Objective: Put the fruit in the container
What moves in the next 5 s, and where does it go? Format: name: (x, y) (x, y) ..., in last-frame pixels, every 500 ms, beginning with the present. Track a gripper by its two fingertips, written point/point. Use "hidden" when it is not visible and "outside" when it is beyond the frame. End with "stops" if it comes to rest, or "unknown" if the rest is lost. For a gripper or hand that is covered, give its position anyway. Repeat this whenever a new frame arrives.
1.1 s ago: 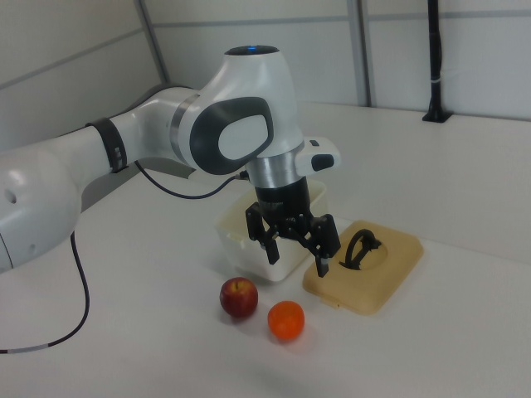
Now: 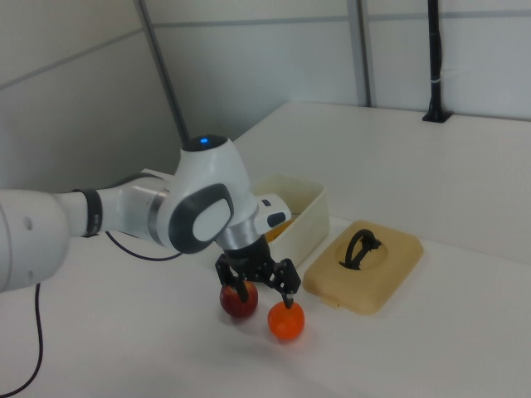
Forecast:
orange: (286, 320) (288, 318) (290, 316) (288, 295) (280, 247) (274, 236) (269, 246) stops
red apple: (239, 298) (239, 298) (239, 298) (239, 298) (239, 298) (239, 298) (239, 298) (239, 298) (239, 298) (241, 298) (245, 276)
gripper: (289, 304)/(248, 299) (301, 316)/(262, 312) (306, 324)/(272, 322) (316, 305)/(284, 303) (310, 247)/(279, 242) (267, 216)/(239, 212) (269, 214)/(237, 209) (255, 257)/(222, 253) (244, 295)/(210, 290) (254, 304)/(220, 302) (255, 303)/(226, 300)

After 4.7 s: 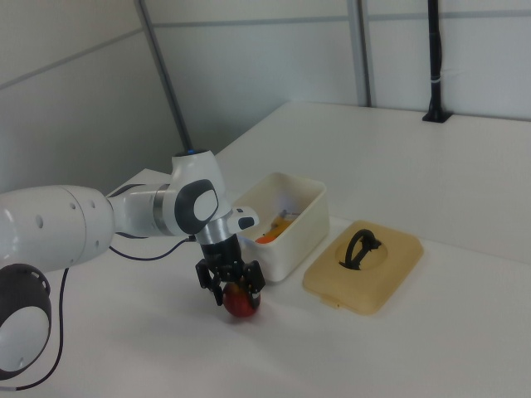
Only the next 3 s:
orange: (269, 248) (269, 248) (269, 248) (270, 247) (274, 241) (278, 236) hidden
red apple: (241, 298) (247, 264) (253, 231) (258, 208) (261, 224) (264, 237) (263, 238)
gripper: (255, 306)/(224, 304) (256, 294)/(226, 293) (259, 243)/(229, 240) (272, 220)/(244, 214) (265, 236)/(233, 229) (281, 252)/(244, 245) (287, 259)/(249, 251)

